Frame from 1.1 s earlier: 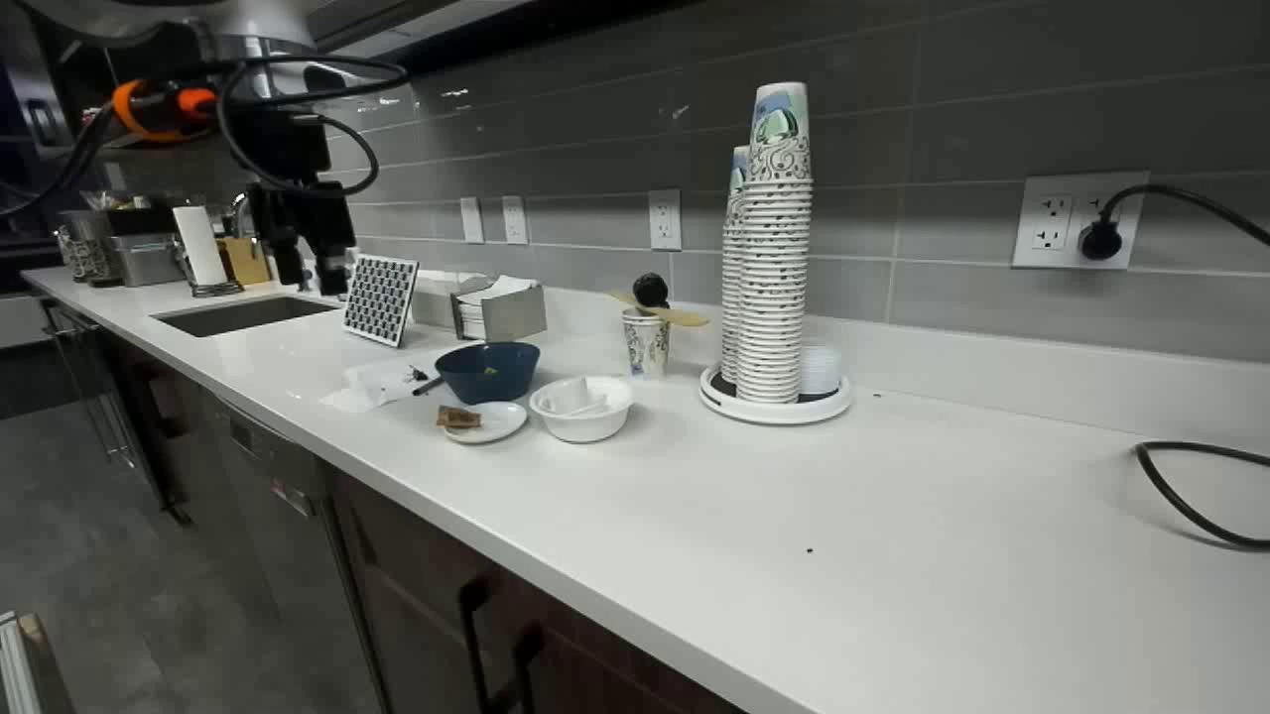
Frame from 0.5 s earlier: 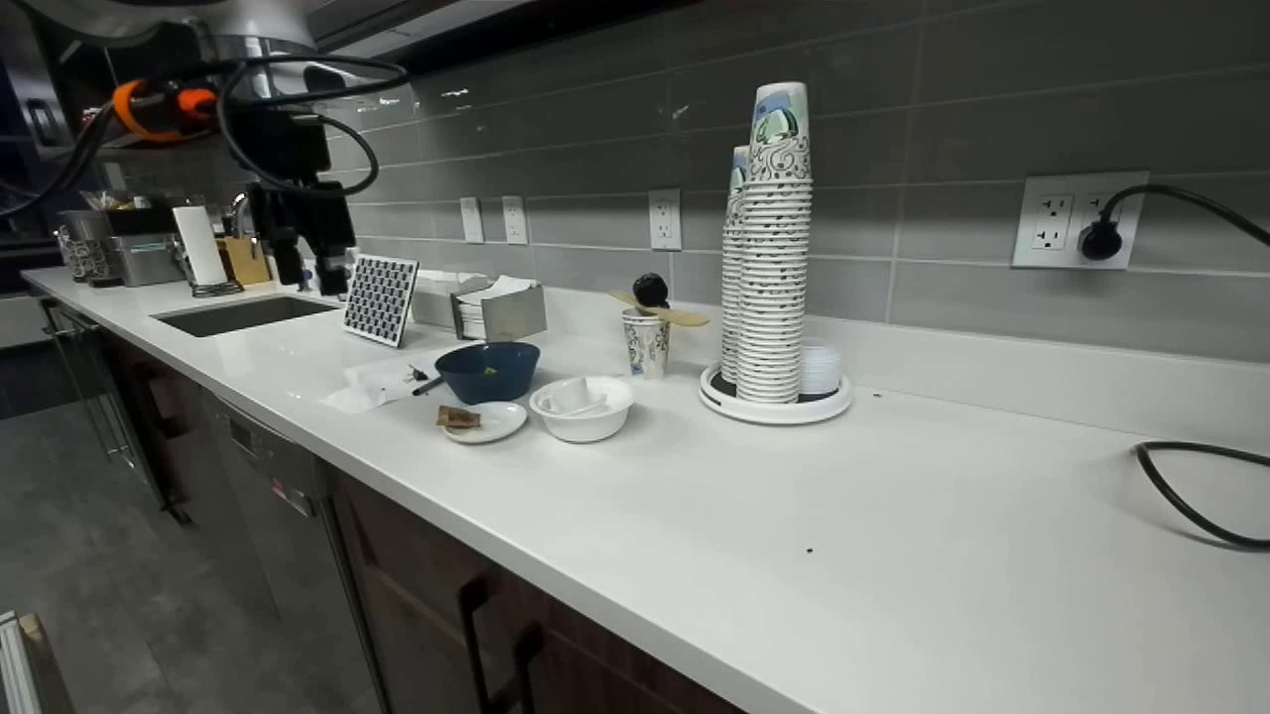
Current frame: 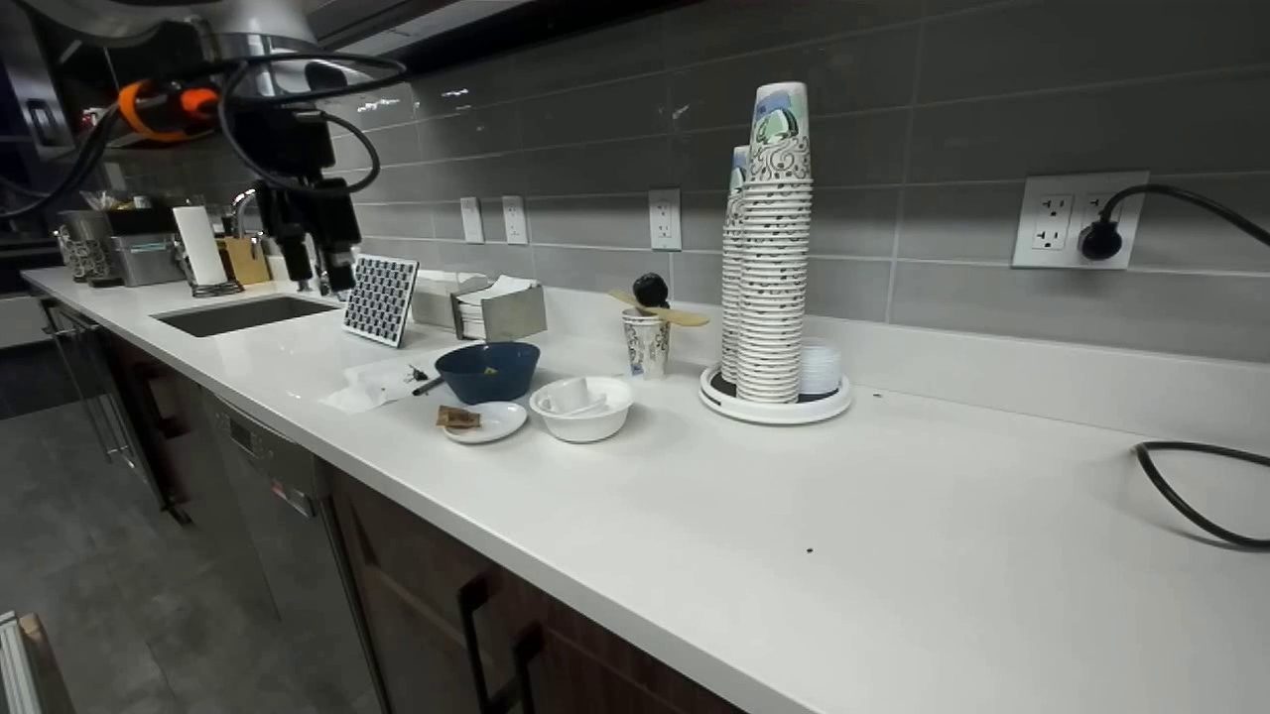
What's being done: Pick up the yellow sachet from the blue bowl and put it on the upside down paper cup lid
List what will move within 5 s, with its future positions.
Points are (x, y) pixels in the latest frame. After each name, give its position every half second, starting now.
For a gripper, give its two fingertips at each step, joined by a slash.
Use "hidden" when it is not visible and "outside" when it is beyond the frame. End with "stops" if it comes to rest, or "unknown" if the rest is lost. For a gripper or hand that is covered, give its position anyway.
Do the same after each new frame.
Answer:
gripper: (345, 288)/(308, 279) (436, 266)/(410, 257) (477, 308)/(449, 295) (482, 319)/(462, 303) (496, 348)/(496, 327) (512, 369)/(526, 348) (515, 369)/(527, 359) (511, 379)/(528, 364) (520, 385)/(527, 377) (527, 378)/(527, 377) (487, 333)/(488, 332)

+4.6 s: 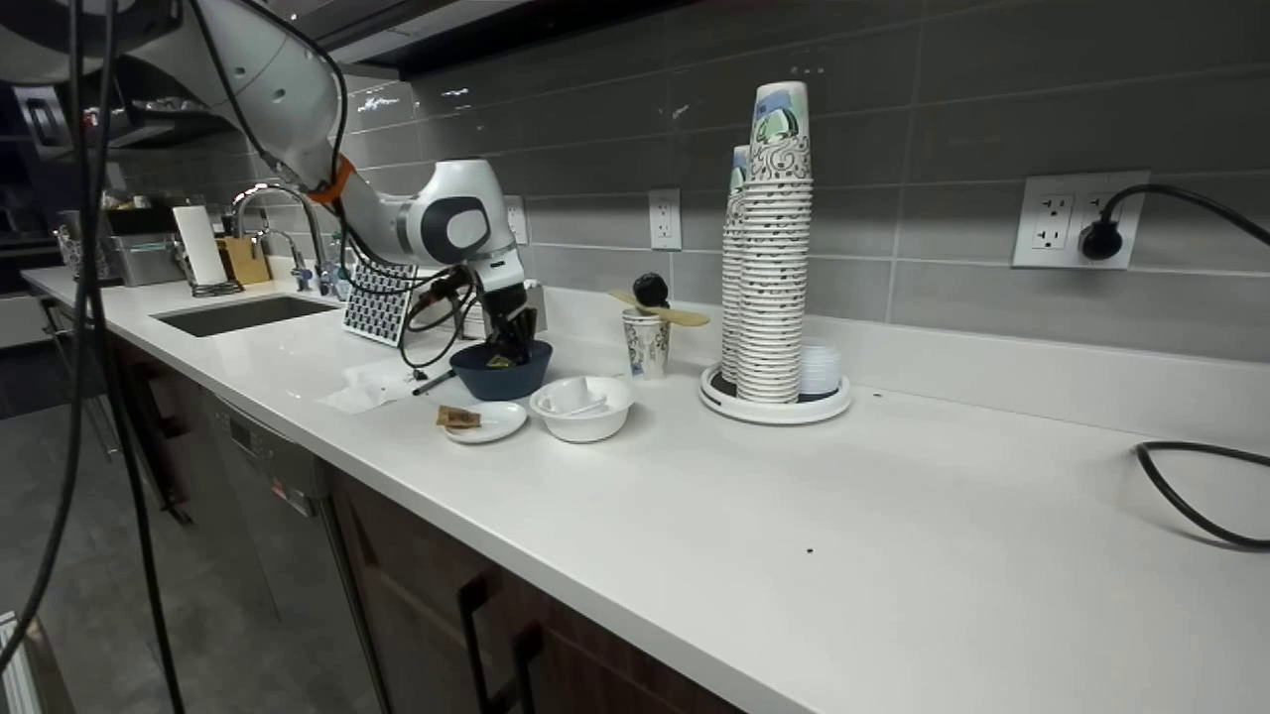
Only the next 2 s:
yellow sachet: (502, 365) (496, 383) (489, 400) (484, 417) (482, 426)
gripper: (525, 369)/(526, 369) (473, 332)/(473, 331) (467, 366)/(467, 365) (473, 400)/(487, 396) (427, 396)/(466, 382)

